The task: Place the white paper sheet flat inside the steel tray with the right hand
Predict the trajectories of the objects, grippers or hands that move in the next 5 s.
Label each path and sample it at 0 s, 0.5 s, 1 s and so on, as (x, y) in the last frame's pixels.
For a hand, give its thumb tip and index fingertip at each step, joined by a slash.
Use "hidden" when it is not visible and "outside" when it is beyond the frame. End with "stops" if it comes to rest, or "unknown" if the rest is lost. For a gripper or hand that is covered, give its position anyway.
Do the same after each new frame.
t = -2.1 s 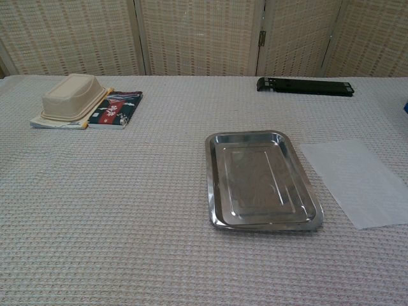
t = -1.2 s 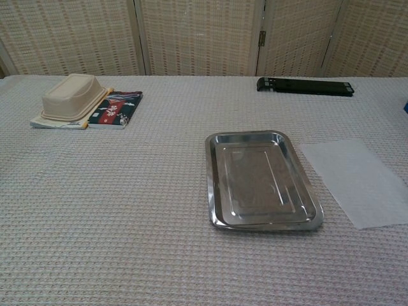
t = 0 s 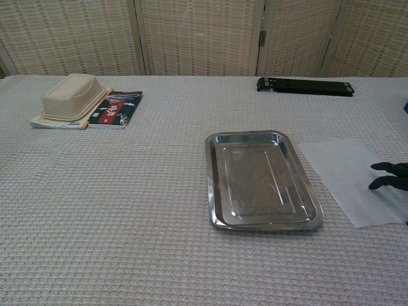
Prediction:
white paper sheet: (359, 181) (361, 182) (364, 183) (357, 178) (331, 148) (297, 121) (289, 153) (306, 192) (286, 179) (273, 174) (268, 172)
five-fingered robot hand: (407, 223)/(370, 187) (406, 223)/(374, 189) (407, 215)/(402, 210) (405, 203)/(404, 199) (376, 146)/(377, 142) (335, 91)/(336, 87) (330, 149)/(330, 145) (355, 212)/(352, 207) (326, 202)/(324, 198) (310, 198)/(307, 193) (300, 198)/(269, 146)

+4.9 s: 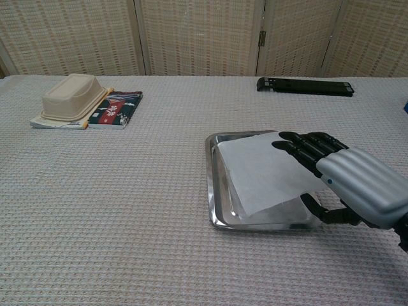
white paper sheet: (269, 171) (266, 177) (262, 175) (263, 177) (264, 179) stops
five-fingered robot hand: (302, 196)/(272, 144) (289, 207)/(256, 154) (277, 208)/(242, 157) (281, 217)/(244, 164) (289, 201)/(253, 143) (311, 167)/(276, 99) (344, 163)/(306, 110) (315, 151)/(282, 138) (308, 154)/(280, 143) (304, 159)/(278, 148) (301, 159)/(274, 149)

